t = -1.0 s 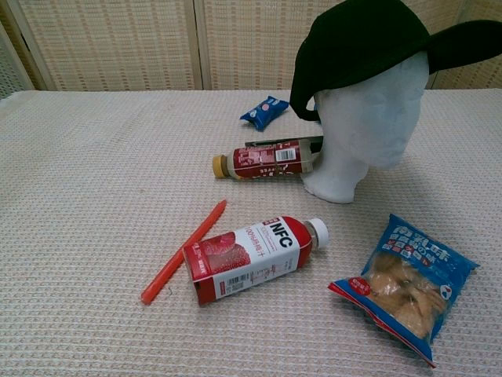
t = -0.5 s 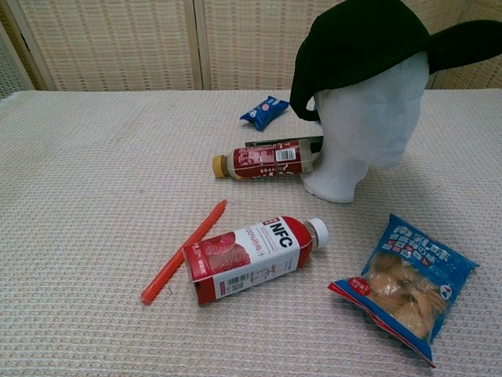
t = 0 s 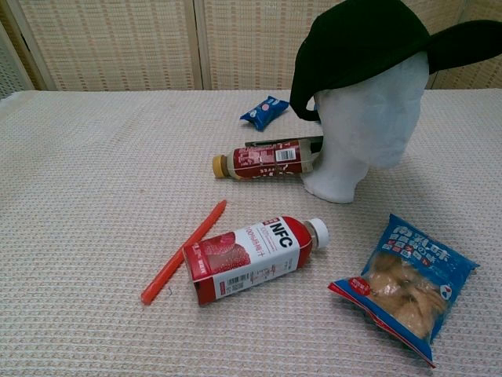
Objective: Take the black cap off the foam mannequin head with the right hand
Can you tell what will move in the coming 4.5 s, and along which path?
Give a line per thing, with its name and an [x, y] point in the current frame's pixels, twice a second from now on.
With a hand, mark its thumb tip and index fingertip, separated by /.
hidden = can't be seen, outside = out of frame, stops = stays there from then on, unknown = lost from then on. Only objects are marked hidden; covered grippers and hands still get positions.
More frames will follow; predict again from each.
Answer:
black baseball cap: [378, 50] [378, 50] [378, 50] [378, 46] [391, 38] [415, 18] [459, 30] [474, 95] [451, 121] [446, 138]
right hand: outside outside outside [482, 42]/[428, 31] [464, 42]/[432, 17] [476, 14]/[443, 2] outside outside [493, 104]/[476, 81] outside

